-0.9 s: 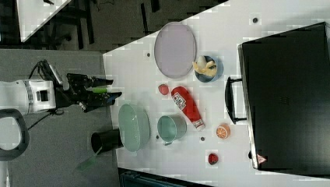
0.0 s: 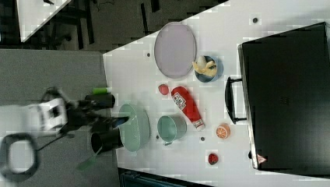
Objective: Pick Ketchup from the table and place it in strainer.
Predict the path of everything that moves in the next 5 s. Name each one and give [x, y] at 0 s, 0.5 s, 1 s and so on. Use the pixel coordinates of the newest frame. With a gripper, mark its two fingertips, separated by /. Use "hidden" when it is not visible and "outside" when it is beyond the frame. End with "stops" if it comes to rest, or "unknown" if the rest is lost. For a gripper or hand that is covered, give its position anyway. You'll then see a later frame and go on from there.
red ketchup bottle: [187, 106] [187, 106] [187, 106] [187, 106] [186, 106] [178, 105] [145, 101] [108, 102] [107, 119] [111, 126] [120, 125]
black robot gripper: [113, 103]/[129, 118] [158, 106]/[166, 108] [169, 100]/[176, 102] [179, 102]/[187, 103] [189, 105]/[197, 107] [181, 104]/[188, 105] [150, 100]/[157, 101] [114, 100]/[122, 101] [113, 119]/[120, 119] [110, 124]/[117, 125] [105, 116]/[112, 118]

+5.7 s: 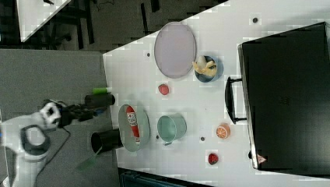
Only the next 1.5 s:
black robot gripper: [97, 105]/[106, 109] [106, 100]/[115, 113] [114, 96]/[124, 116] [119, 93]/[129, 118]

